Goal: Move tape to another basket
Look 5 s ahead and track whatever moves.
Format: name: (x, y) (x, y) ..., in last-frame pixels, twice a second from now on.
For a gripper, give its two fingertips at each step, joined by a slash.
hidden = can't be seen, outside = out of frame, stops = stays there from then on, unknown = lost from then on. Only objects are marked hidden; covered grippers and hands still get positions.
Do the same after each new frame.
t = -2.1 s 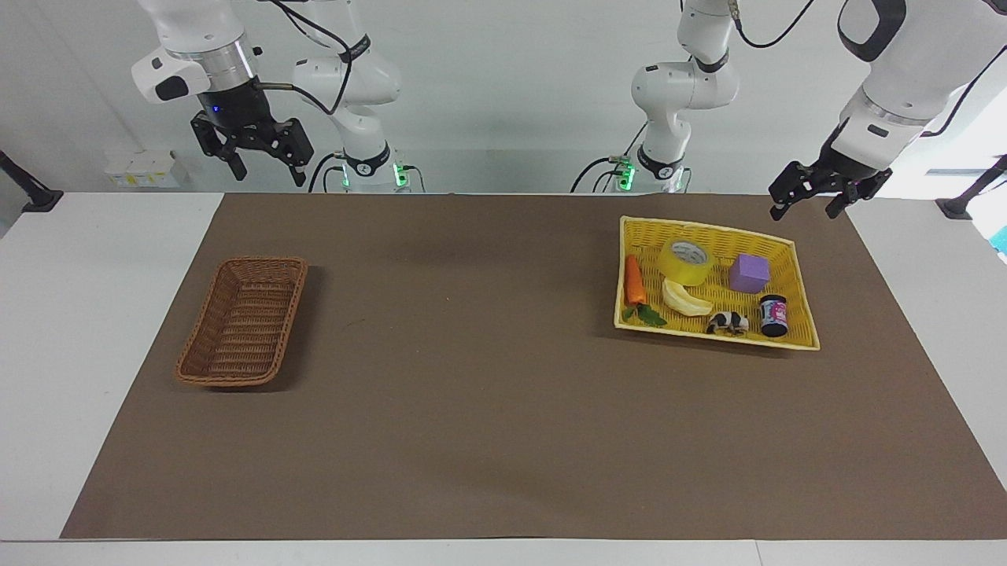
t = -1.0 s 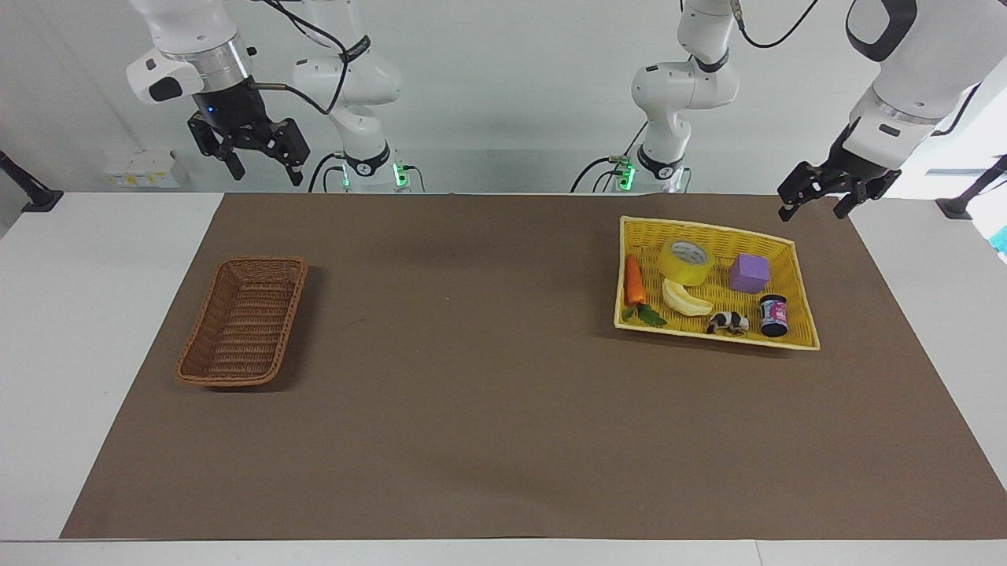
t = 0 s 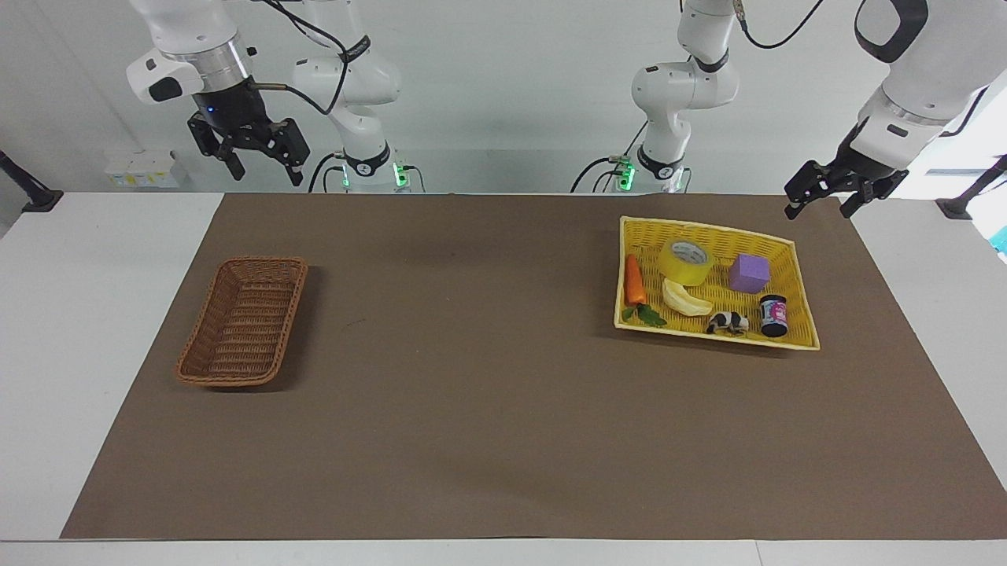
robot's left gripper: (792, 215)/(844, 213) (803, 213)/(854, 211) (810, 208)/(861, 209) (819, 206)/(871, 212) (820, 207)/(872, 214) (795, 219)/(844, 226) (738, 235)/(780, 242) (696, 254)/(734, 258) (684, 266)/(707, 269) (688, 268)/(698, 268) (702, 262)/(713, 262)

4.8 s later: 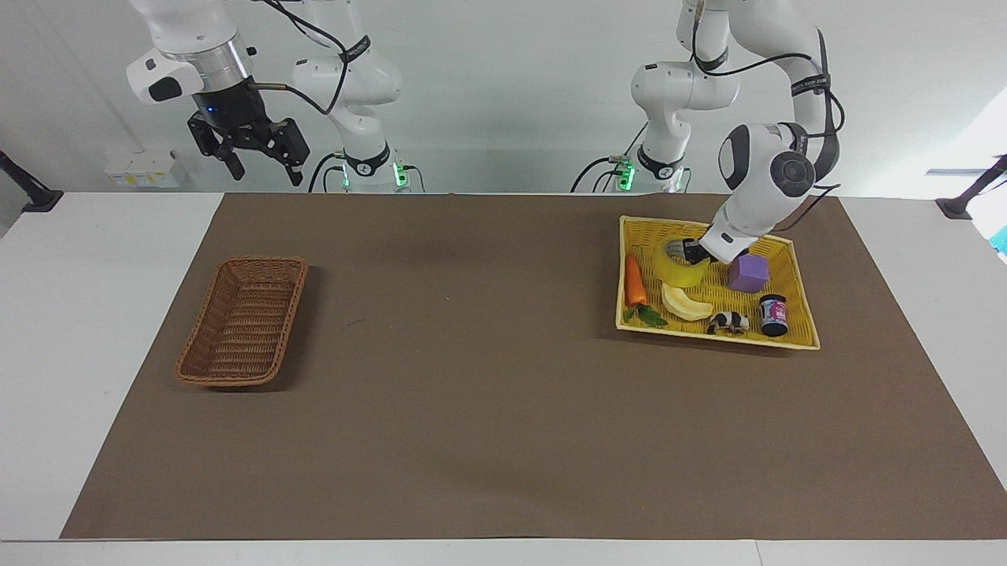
yellow tape roll: (681, 261) (702, 255) (743, 244) (756, 234) (700, 242) (605, 227) (528, 225) (487, 239) (459, 243) (446, 234) (440, 231)
robot's left gripper: (693, 265)/(703, 265) (718, 258)/(729, 258) (757, 247)/(769, 246) (770, 237)/(782, 236) (711, 243)/(723, 242) (623, 229)/(635, 228) (547, 226)/(559, 226) (489, 247)/(499, 245) (470, 240)/(480, 237) (459, 231)/(469, 228) (452, 229)/(462, 226)
robot's right gripper: (242, 176)/(296, 182) (242, 176)/(296, 182) (242, 176)/(296, 182) (242, 176)/(296, 182) (242, 176)/(296, 182) (243, 176)/(298, 182) (309, 199)/(363, 193) (378, 211)/(425, 193) (389, 249)/(434, 228) (395, 249)/(438, 224) (393, 243)/(433, 218)

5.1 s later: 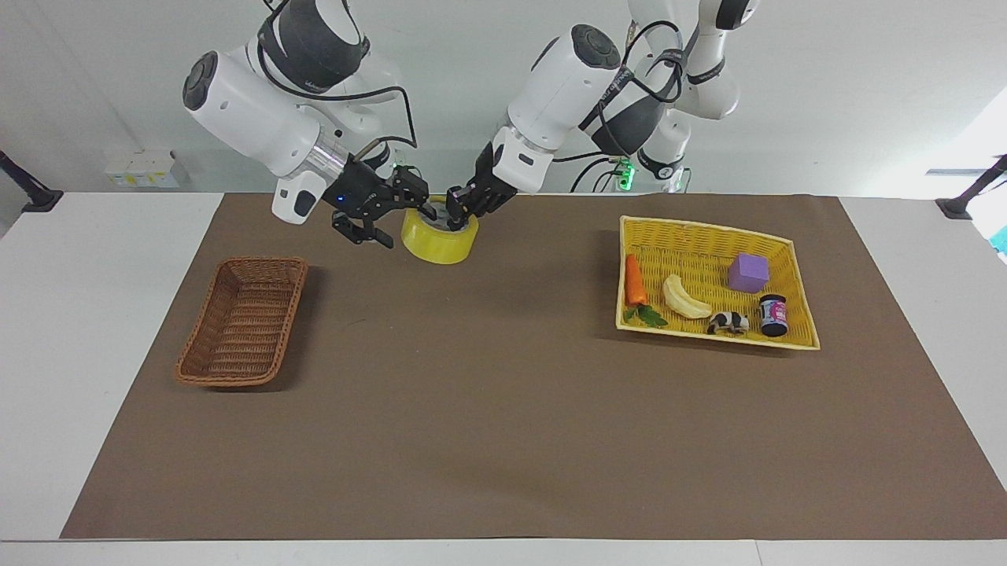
yellow tape roll: (439, 231) (436, 231) (413, 228) (329, 251) (270, 279) (248, 296) (250, 302) (248, 310) (241, 319) stops
robot's left gripper: (452, 229)/(462, 226) (448, 227)/(457, 225) (450, 207)/(482, 203) (489, 215)/(524, 204) (616, 275)/(639, 253) (708, 296)/(738, 281) (767, 291)/(810, 282) (788, 265)/(838, 261) (797, 220)/(851, 219) (797, 204)/(850, 204) (810, 202)/(865, 202)
robot's right gripper: (394, 243)/(433, 218) (413, 237)/(430, 226) (404, 240)/(407, 238) (314, 258)/(318, 257) (238, 286)/(241, 286) (242, 306)/(245, 306) (237, 309)/(240, 309) (233, 312)/(248, 309) (203, 315)/(237, 310) (185, 312)/(232, 315) (248, 283)/(295, 294)

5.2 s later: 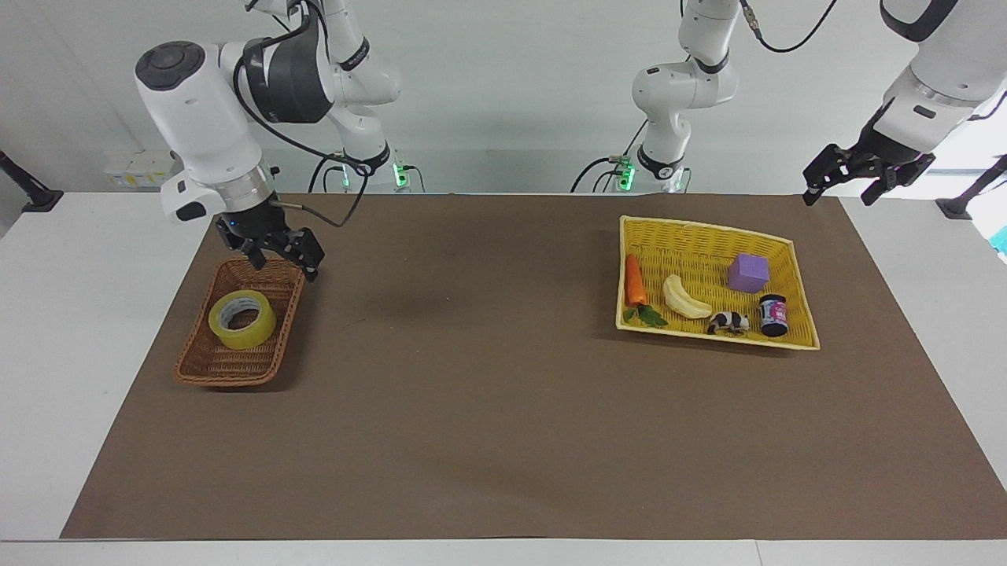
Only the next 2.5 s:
robot's right gripper: (263, 265)/(311, 276) (234, 188)/(284, 201) (250, 179)/(301, 190) (229, 176)/(283, 183) stops

